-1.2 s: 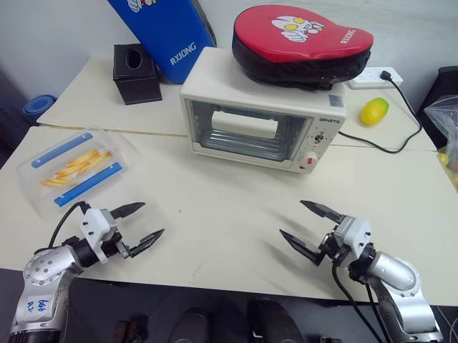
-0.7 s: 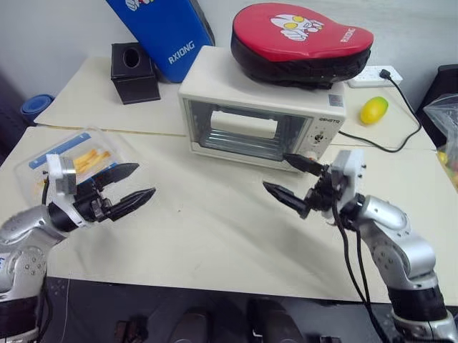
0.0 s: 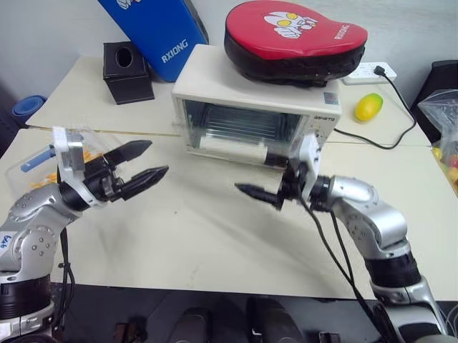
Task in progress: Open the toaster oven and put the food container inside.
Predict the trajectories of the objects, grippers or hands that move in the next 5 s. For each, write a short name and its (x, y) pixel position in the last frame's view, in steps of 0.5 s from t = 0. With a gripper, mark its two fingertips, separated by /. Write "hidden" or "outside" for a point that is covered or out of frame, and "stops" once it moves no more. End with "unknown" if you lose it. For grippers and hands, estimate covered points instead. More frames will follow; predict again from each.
glass toaster oven door: (238, 141) (234, 159) (237, 179) (238, 184) (238, 184) (235, 185) stops
clear container of fries with blue clips: (64, 171) (64, 171) (72, 170) (74, 169) (74, 169) (70, 171) (68, 167) (105, 153) (197, 165) (224, 168) (232, 167)
left gripper: (152, 142)/(169, 167) (177, 129)/(181, 135) (194, 163)/(195, 165) outside outside outside (42, 176)/(44, 180) (68, 156)/(69, 160) (157, 152)/(158, 155) (164, 138)/(170, 143) (163, 135)/(172, 141)
right gripper: (247, 152)/(234, 184) (246, 177)/(237, 213) (291, 200)/(276, 230) (288, 193)/(272, 226) (269, 178)/(255, 215) (258, 170)/(245, 209) (261, 171)/(246, 209) (278, 173)/(261, 208) (298, 184)/(277, 215) (297, 192)/(278, 222) (284, 197)/(272, 221)

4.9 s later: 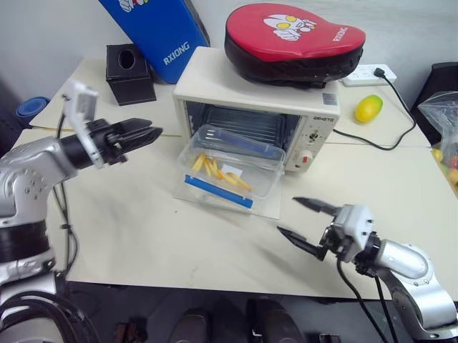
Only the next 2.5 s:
glass toaster oven door: (232, 186) (241, 183) (235, 185) (233, 182) (230, 179) (230, 166)
clear container of fries with blue clips: (230, 169) (240, 158) (243, 134) (241, 132) stops
left gripper: (152, 122)/(162, 129) (208, 184)/(210, 186) (208, 144)/(210, 146) (194, 149)/(198, 163) (176, 158)/(181, 186) (159, 154)/(170, 184)
right gripper: (293, 198)/(277, 227) (251, 191)/(250, 194) (258, 159)/(256, 161) (264, 168)/(262, 171) (268, 186)/(267, 189) (273, 180)/(272, 184)

